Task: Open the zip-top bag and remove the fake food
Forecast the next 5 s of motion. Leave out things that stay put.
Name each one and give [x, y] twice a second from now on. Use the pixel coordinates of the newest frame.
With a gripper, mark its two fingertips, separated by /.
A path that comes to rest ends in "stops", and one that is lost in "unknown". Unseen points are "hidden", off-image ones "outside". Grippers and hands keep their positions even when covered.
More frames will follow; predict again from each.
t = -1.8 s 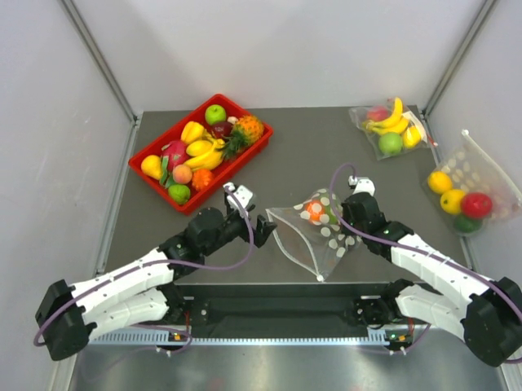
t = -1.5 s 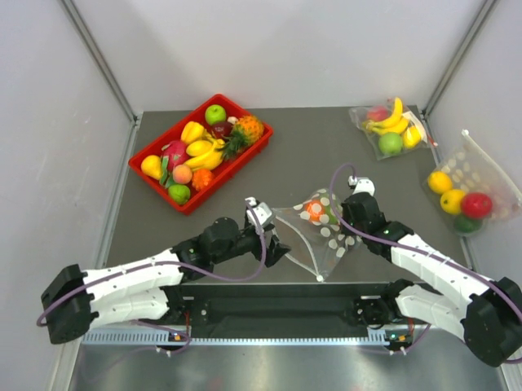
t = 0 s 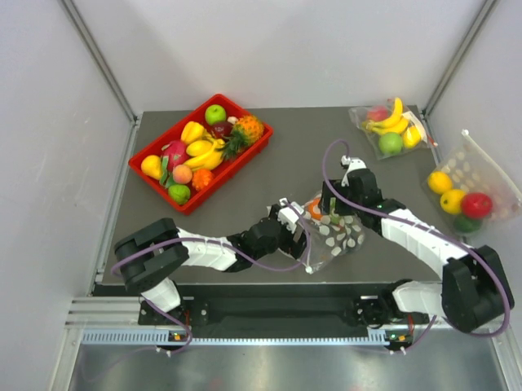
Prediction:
clear polka-dot zip-top bag: [323, 231] [327, 230] [331, 229] [334, 229] [336, 230] [336, 232] [334, 233] stops
fake orange: [317, 209] [323, 219] [328, 228] [331, 233] [333, 234] [334, 236] [328, 235] [304, 228] [263, 196] [222, 144] hidden
robot's left gripper: [291, 223]/[310, 240] [290, 218]/[311, 236] [299, 215]/[319, 232] [315, 222]/[332, 243] [331, 222]/[346, 243] [328, 232]/[340, 249] [319, 231]/[331, 247] [295, 231]/[309, 247] [250, 203]/[268, 211] [206, 144]/[225, 142] [202, 128]/[220, 125]
robot's right gripper: [320, 204]/[344, 203] [327, 197]/[332, 197] [334, 202]/[334, 202] [335, 204]/[335, 204] [336, 209]/[336, 209] stops

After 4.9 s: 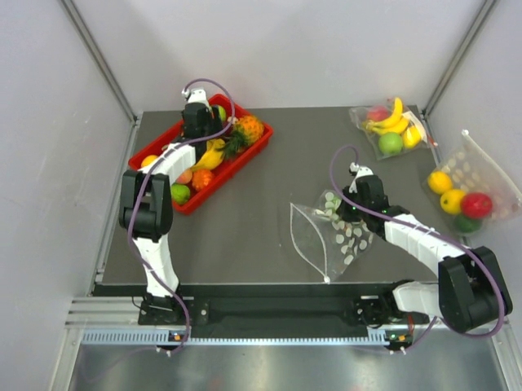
fake red berries with green leaves: [340, 209] [340, 209] [340, 210] [338, 208] [337, 205] [337, 205] [337, 205] [338, 205] [337, 211] [334, 218] [331, 219]
robot's left gripper: [201, 129]/[219, 126] [200, 131]/[224, 129] [189, 124]/[216, 122] [263, 184]/[287, 200] [289, 218]/[303, 242] [293, 232]/[303, 252] [308, 229]/[319, 249] [311, 224]/[325, 244] [311, 224]/[326, 244] [320, 240]/[332, 260] [313, 230]/[330, 249]
robot's right gripper: [338, 211]/[338, 211] [337, 211]/[337, 211] [337, 212]/[337, 212] [336, 203]/[336, 203] [334, 200]/[334, 200] [334, 201]/[334, 201] [331, 202]/[338, 202] [338, 210]/[365, 213] [344, 237]/[352, 238] [342, 238]/[342, 238] [338, 234]/[345, 236]

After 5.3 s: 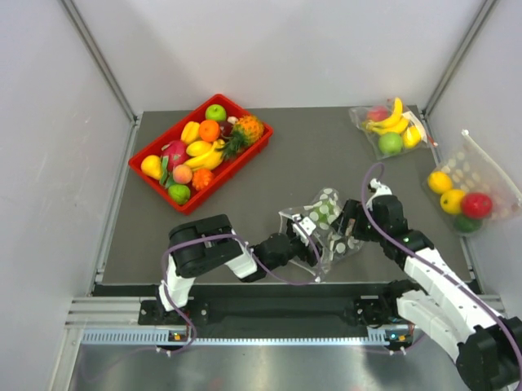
clear polka-dot zip-top bag: [323, 233] [323, 232] [322, 231] [319, 231] [319, 232] [319, 232] [320, 232] [322, 235] [323, 239] [324, 244] [324, 249]
fake red berries with green leaves: [329, 217] [330, 217] [329, 217] [329, 220] [329, 221] [330, 220] [331, 219] [335, 228] [336, 230] [337, 230] [336, 239]
robot's left gripper: [311, 227]/[328, 246] [310, 228]/[327, 247] [305, 216]/[322, 236] [312, 211]/[328, 230] [306, 217]/[321, 236] [305, 219]/[320, 238] [308, 218]/[324, 236] [313, 220]/[329, 238] [313, 229]/[329, 248] stops
robot's right gripper: [333, 224]/[355, 228] [327, 211]/[348, 214] [336, 214]/[337, 214] [332, 220]/[333, 220] [326, 204]/[347, 204] [327, 204]/[332, 204] [329, 203]/[329, 203] [328, 219]/[341, 220] [325, 213]/[343, 215] [322, 202]/[339, 206] [334, 211]/[334, 211]

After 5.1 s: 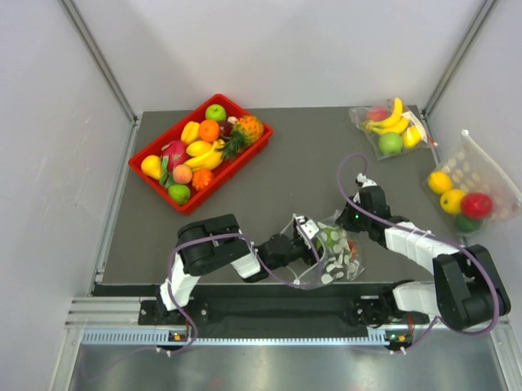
clear polka-dot zip-top bag: [325, 250] [332, 252] [333, 255] [330, 254] [333, 247] stops
fake red berries with green leaves: [336, 242] [340, 245] [336, 247] [319, 249] [302, 245] [277, 227] [254, 200] [220, 172] [200, 161] [202, 164] [205, 167]
robot's left gripper: [319, 231]/[335, 252] [327, 231]/[342, 252] [335, 233]/[343, 242] [310, 240]/[318, 250] [292, 236]/[301, 246] [266, 214]/[277, 221] [246, 198]/[257, 203] [197, 154]/[209, 152] [191, 162]/[203, 159] [189, 160]/[206, 156] [179, 155]/[205, 148]
robot's right gripper: [337, 221]/[337, 221] [341, 223]/[341, 223] [341, 226]/[341, 226] [347, 221]/[347, 221] [354, 214]/[354, 214] stops

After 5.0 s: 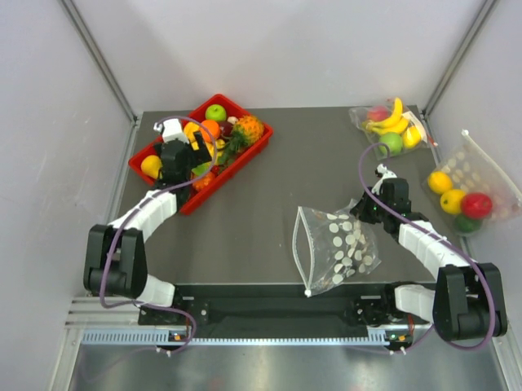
clear polka-dot zip-top bag: [335, 248] [338, 248] [337, 248] [337, 248] [334, 249] [331, 250] [330, 251] [328, 250] [326, 251] stops
robot's left gripper: [177, 152]/[203, 145] [238, 155]/[267, 165] [274, 230]/[294, 251] [278, 237]/[298, 258] [278, 226]/[300, 244] [281, 230]/[301, 250] [292, 246]/[307, 268] [313, 250]/[324, 272] [299, 259]/[310, 284] [307, 259]/[317, 285] [310, 253]/[320, 279]
robot's right gripper: [351, 211]/[351, 211] [352, 208]/[352, 208] [345, 200]/[369, 205] [352, 215]/[374, 220] [341, 237]/[363, 242] [342, 255]/[354, 258] [341, 255]/[341, 255] [339, 256]/[339, 256] stops

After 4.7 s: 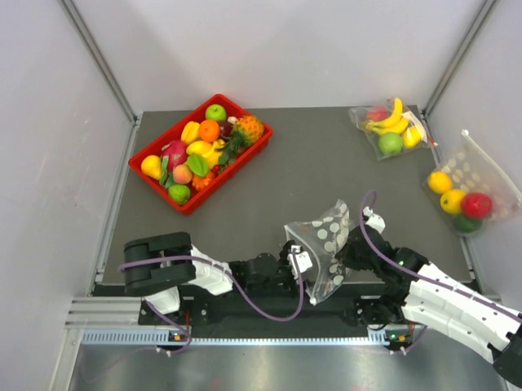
clear polka-dot zip-top bag: [323, 250] [323, 252] [324, 253] [328, 254] [328, 251] [325, 252] [323, 252] [323, 250] [319, 248] [311, 239] [306, 230]
robot's left gripper: [307, 256]/[316, 282] [316, 257]/[325, 283] [320, 265]/[329, 291] [324, 260]/[335, 285] [316, 248]/[331, 271] [319, 258]/[329, 283] [328, 272]/[336, 298] [340, 273]/[346, 292] [328, 274]/[333, 287] [319, 266]/[326, 278] [324, 253]/[332, 263]
robot's right gripper: [336, 255]/[336, 255] [336, 258]/[336, 258] [335, 260]/[336, 261] [339, 259]/[353, 265] [342, 262]/[352, 266] [340, 262]/[340, 262] [339, 262]/[339, 262] [338, 262]/[338, 262] [337, 261]/[337, 261] [328, 251]/[347, 255] [319, 244]/[336, 244]

